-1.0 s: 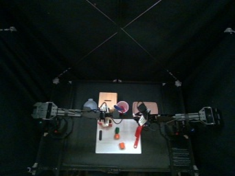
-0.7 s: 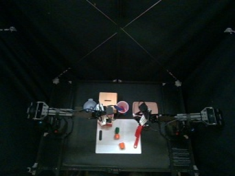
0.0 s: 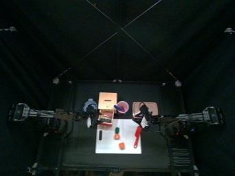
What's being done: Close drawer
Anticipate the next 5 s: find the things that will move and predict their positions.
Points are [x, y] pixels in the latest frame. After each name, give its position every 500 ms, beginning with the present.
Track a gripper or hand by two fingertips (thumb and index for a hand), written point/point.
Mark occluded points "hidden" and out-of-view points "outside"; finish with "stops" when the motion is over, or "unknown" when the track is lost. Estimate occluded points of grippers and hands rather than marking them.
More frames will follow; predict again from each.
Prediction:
left gripper: [102, 122]/[102, 114] [101, 123]/[101, 114] [99, 120]/[99, 112] [99, 108]/[102, 100] [101, 100]/[106, 95] [104, 98]/[107, 95] stops
right gripper: [132, 120]/[134, 116] [132, 122]/[134, 118] [127, 123]/[129, 119] [123, 123]/[125, 120] [118, 122]/[120, 119] [115, 121]/[117, 120] [114, 123]/[116, 123] [114, 124]/[116, 124] [114, 125]/[116, 126] [113, 124]/[116, 125] [113, 121]/[115, 122]
human hand: outside outside outside outside [80, 172]/[81, 164] [81, 170]/[82, 162] [83, 168]/[84, 159] [84, 167]/[86, 158] [85, 166]/[88, 157] stops

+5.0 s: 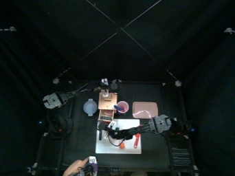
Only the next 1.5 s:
wooden drawer with red front: [106, 115] [107, 112] [107, 108] [108, 105]
right gripper: [113, 121]/[115, 122] [114, 117]/[116, 118] [115, 114]/[117, 115] [116, 110]/[118, 111]

